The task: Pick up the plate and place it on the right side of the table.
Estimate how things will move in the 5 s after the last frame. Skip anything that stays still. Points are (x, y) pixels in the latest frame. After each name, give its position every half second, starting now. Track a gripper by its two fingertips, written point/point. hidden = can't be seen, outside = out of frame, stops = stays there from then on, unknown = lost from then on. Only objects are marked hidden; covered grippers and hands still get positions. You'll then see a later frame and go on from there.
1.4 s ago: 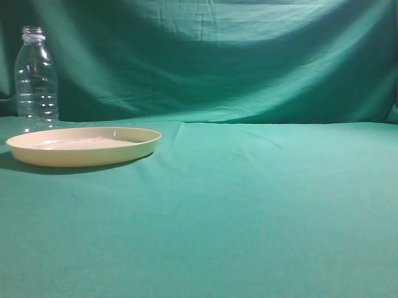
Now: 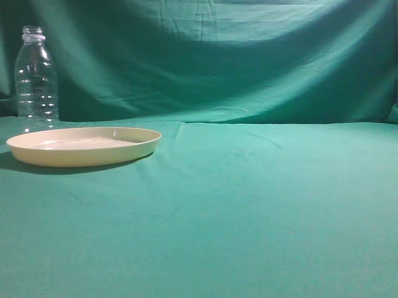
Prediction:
cream round plate: (84, 147) (84, 147) (84, 147) (84, 147) (84, 147) (84, 147) (101, 143) (237, 67) (301, 101) (362, 140) (379, 151)
black robot gripper: outside outside outside (153, 92)/(175, 94) (143, 120)/(173, 120) (137, 148)/(169, 147) (165, 131)/(173, 128) (283, 38)/(289, 35) outside outside outside

